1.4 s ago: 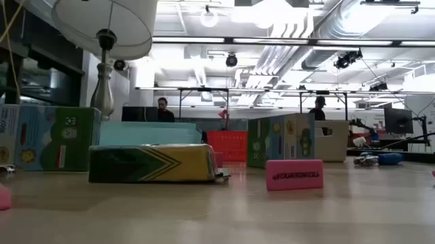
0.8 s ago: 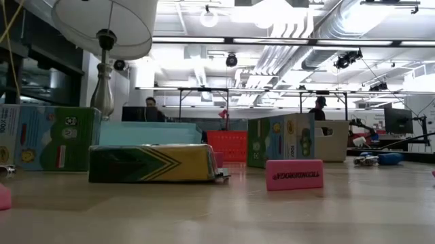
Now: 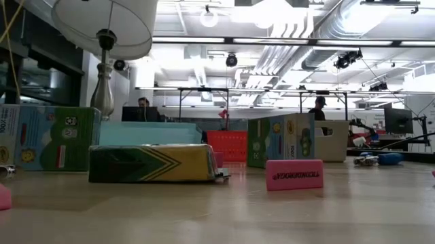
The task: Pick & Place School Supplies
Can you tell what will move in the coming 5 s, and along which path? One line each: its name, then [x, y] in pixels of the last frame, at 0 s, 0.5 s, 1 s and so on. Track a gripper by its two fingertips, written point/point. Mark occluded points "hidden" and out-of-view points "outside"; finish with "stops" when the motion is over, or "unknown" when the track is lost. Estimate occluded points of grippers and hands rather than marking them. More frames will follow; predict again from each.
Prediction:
robot's left gripper: outside outside outside outside outside outside [112, 9]/[112, 9] [108, 16]/[108, 16] [90, 29]/[90, 29] [81, 44]/[81, 44] [74, 69]/[74, 69]

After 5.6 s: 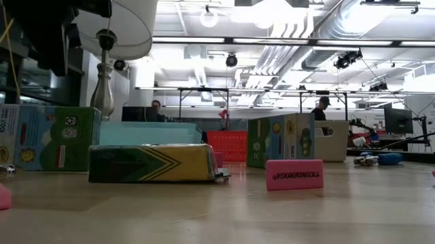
green and blue Crayola box: [43, 138] [43, 138] [43, 138] [43, 138] [43, 138] [43, 138] [44, 138] [45, 137] [50, 128] [80, 93] [120, 71]
robot's left gripper: [61, 73]/[61, 73] [59, 76]/[53, 71] [51, 91]/[38, 86] [60, 98]/[44, 95] [57, 98]/[38, 95] [58, 111]/[42, 108] [54, 125]/[40, 124] [52, 124]/[44, 124] [55, 121]/[47, 119] [87, 77]/[81, 73] [127, 62]/[124, 62]

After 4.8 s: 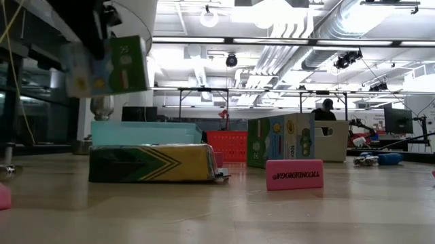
green and blue Crayola box: [105, 66] [144, 78] [162, 106] [163, 116] hidden hidden hidden hidden hidden hidden hidden
robot's left gripper: [110, 59]/[105, 57] [144, 69]/[141, 72] [161, 92]/[159, 98] [162, 100]/[162, 106] [161, 113]/[161, 119] [167, 124]/[166, 130] [169, 129]/[167, 134] [170, 128]/[169, 133] [169, 134]/[167, 139] [168, 136]/[166, 141] [166, 139]/[164, 146]

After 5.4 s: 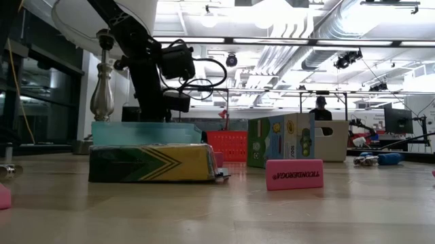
robot's left gripper: [163, 142]/[161, 149] [163, 142]/[161, 148] [167, 141]/[166, 147] [167, 140]/[166, 147] [170, 132]/[168, 139] [174, 115]/[172, 122] [165, 95]/[163, 97] [158, 88]/[155, 85] [154, 72]/[148, 63] [147, 86]/[139, 69] [170, 79]/[163, 65]

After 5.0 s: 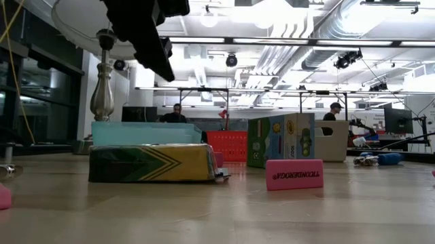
robot's left gripper: [171, 78]/[164, 64] [175, 72]/[167, 57] [176, 72]/[168, 56] [183, 67]/[174, 52] [180, 66]/[170, 49] [167, 51]/[150, 28] [143, 24]/[118, 2] [132, 21]/[108, 6] [125, 31]/[103, 20] [124, 36]/[104, 30] [125, 36]/[104, 30]
robot's right gripper: outside outside outside outside outside outside outside outside outside outside [251, 23]/[251, 23]

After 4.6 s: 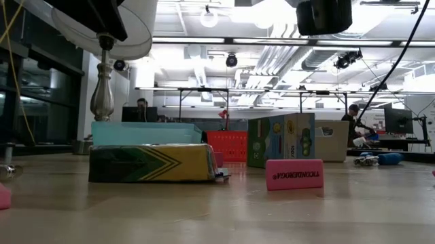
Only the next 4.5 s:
robot's left gripper: [124, 36]/[104, 30] [125, 36]/[104, 30] [122, 38]/[101, 32] [122, 38]/[101, 32] [120, 41]/[98, 36] [119, 42]/[98, 37] [89, 74]/[57, 68] [86, 85]/[52, 77] [86, 95]/[64, 92] [85, 98]/[85, 98]
robot's right gripper: outside [249, 25]/[249, 25] outside [235, 15]/[235, 15] [243, 47]/[243, 47] [248, 97]/[248, 97] [241, 98]/[241, 98] [229, 81]/[229, 81] stops

